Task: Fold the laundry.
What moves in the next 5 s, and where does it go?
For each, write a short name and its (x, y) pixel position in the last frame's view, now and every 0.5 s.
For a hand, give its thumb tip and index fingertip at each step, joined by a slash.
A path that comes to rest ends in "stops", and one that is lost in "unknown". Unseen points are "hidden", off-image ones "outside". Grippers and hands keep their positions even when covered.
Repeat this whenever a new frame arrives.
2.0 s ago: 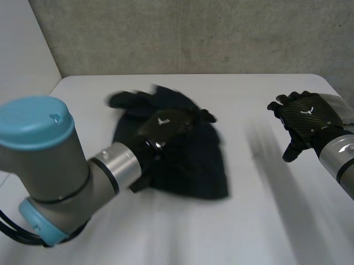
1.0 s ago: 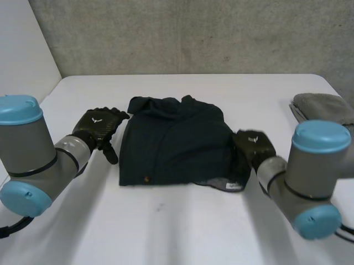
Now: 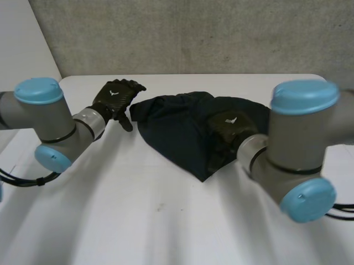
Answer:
dark shorts: (202, 130) (203, 127) (204, 121) (206, 140) (209, 148) (209, 148) (210, 146) (211, 144) (193, 149) (170, 156) (170, 156)
left robot hand: (130, 130)/(145, 89) (135, 122)/(145, 100) (133, 115)/(141, 102) (123, 142)/(129, 130) (137, 145)/(142, 133) (136, 141)/(141, 129) (135, 143)/(139, 132) (135, 144)/(138, 135) (119, 132)/(124, 123) (101, 117)/(106, 108) (100, 115)/(103, 105)
right robot hand: (212, 169)/(204, 124) (194, 171)/(187, 138) (212, 139)/(204, 113) (243, 132)/(231, 114) (249, 128)/(237, 110) (257, 221)/(239, 177) (255, 202)/(242, 168) (253, 182)/(244, 159) (252, 188)/(239, 153) (252, 200)/(232, 147) (185, 229)/(175, 177)

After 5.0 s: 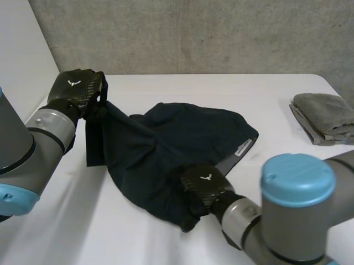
dark shorts: (170, 156) (170, 155) (173, 142) (182, 104) (194, 44) (178, 131) (181, 138) (181, 138) (181, 138) (185, 148) (191, 166)
left robot hand: (100, 115)/(103, 105) (96, 118)/(100, 107) (91, 118)/(94, 107) (82, 116)/(86, 105) outside (93, 149)/(98, 139) (105, 182)/(112, 141) (114, 191)/(123, 156) (121, 188)/(129, 165) (126, 182)/(135, 160) (130, 180)/(143, 147)
right robot hand: (185, 229)/(175, 177) (174, 231)/(165, 193) (209, 168)/(199, 148) (254, 104)/(241, 86) outside (244, 157)/(232, 144) (252, 173)/(242, 156) (253, 176)/(242, 158) (252, 177)/(242, 159) (257, 181)/(244, 163) (264, 188)/(249, 169)

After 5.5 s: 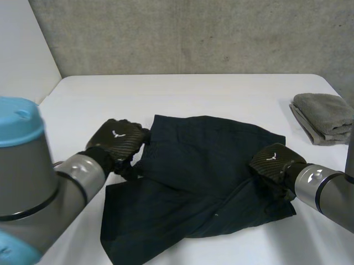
dark shorts: (196, 183) (197, 183) (203, 170) (212, 145) (209, 149) (209, 149) (210, 150) (212, 150) (217, 150) (229, 151) (238, 153)
left robot hand: (134, 178)/(150, 134) (122, 243)/(141, 201) (141, 163)/(152, 140) (158, 108)/(165, 86) (151, 113)/(160, 65) (145, 151)/(154, 98) (144, 159)/(153, 107) (142, 166)/(152, 115) (142, 171)/(152, 120) (142, 171)/(152, 120) (139, 169)/(149, 117)
right robot hand: (271, 194)/(253, 174) (269, 197)/(252, 177) (272, 176)/(256, 156) (278, 124)/(270, 103) (287, 128)/(279, 83) (278, 182)/(268, 133) (276, 185)/(267, 141) (274, 187)/(265, 149) (284, 183)/(275, 152) (312, 167)/(303, 146) (307, 151)/(298, 129)

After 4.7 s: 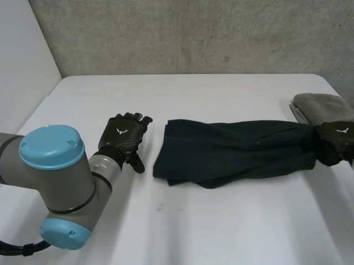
dark shorts: (233, 151) (239, 155) (241, 157) (241, 157) (246, 155) (211, 146) (212, 152) (210, 156) (206, 158) (206, 158) (226, 143)
left robot hand: (142, 171)/(152, 120) (136, 166)/(146, 114) (130, 161)/(138, 108) (132, 165)/(141, 113) (132, 166)/(141, 114) (131, 144)/(139, 90) (175, 155)/(186, 107) (196, 161)/(209, 118) (184, 162)/(194, 121) (178, 141)/(203, 83) (176, 145)/(202, 85)
right robot hand: (324, 161)/(314, 144) (288, 143)/(278, 118) (240, 125)/(228, 91) (307, 194)/(293, 155) (314, 170)/(301, 152) (184, 155)/(174, 142) (220, 153)/(209, 123) (242, 153)/(228, 112) (241, 156)/(225, 114) (236, 179)/(218, 131) (242, 170)/(227, 129)

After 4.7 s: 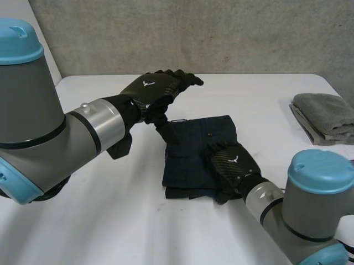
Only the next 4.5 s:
dark shorts: (206, 158) (239, 133) (272, 107) (309, 95) (321, 98) (322, 99) (322, 99) (325, 103) (326, 107) (326, 110)
left robot hand: (176, 143)/(202, 83) (176, 146)/(202, 86) (176, 149)/(201, 89) (175, 150)/(200, 90) (176, 153)/(200, 94) (176, 155)/(200, 97) (174, 155)/(197, 98) (173, 156)/(195, 99) (173, 155)/(195, 98) (174, 152)/(196, 94)
right robot hand: (220, 201)/(204, 153) (257, 149)/(243, 113) (293, 96)/(282, 72) (338, 71)/(331, 52) outside outside (346, 80)/(328, 44) (348, 91)/(339, 65) outside outside

